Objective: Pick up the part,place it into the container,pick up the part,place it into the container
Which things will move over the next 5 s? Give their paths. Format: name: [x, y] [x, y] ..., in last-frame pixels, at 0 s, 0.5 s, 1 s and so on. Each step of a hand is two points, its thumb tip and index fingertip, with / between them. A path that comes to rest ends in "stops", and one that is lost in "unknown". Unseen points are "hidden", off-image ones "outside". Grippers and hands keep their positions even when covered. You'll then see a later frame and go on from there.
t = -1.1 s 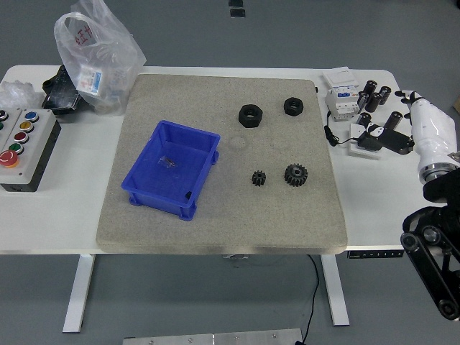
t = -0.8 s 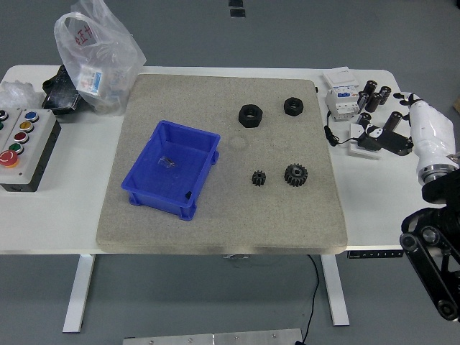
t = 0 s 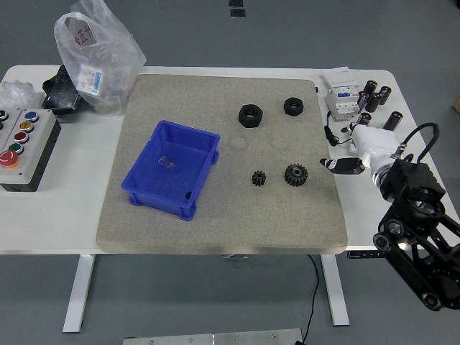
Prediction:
large black gear: [295, 175] [295, 175] [295, 175] [276, 158] [213, 150] [169, 163] [166, 159] [164, 151] stops
white and black robot hand: [321, 161]/[342, 130] [282, 187]/[298, 155] [291, 185]/[300, 160] [276, 170]/[278, 146] [219, 162]/[211, 135] [179, 176]/[169, 142] [184, 167]/[183, 119] [217, 147]/[231, 99] [255, 168]/[272, 128] [252, 183]/[261, 153] [257, 184]/[258, 165]

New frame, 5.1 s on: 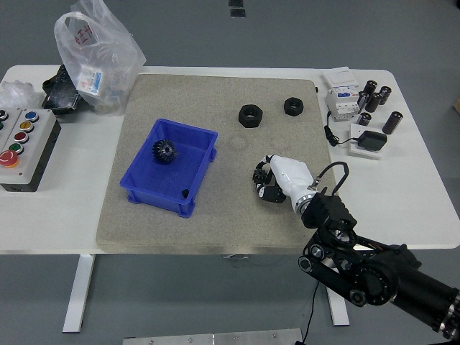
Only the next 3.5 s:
small black gear: [259, 176] [195, 153] [176, 164] [163, 168] [149, 169] stops
white and black robot hand: [258, 184]/[258, 167] [196, 162]/[192, 142] [176, 172]/[172, 151] [204, 153]/[210, 124] [240, 126]/[259, 85] [330, 129]/[345, 112] [353, 129]/[363, 116] [356, 129]/[373, 118]

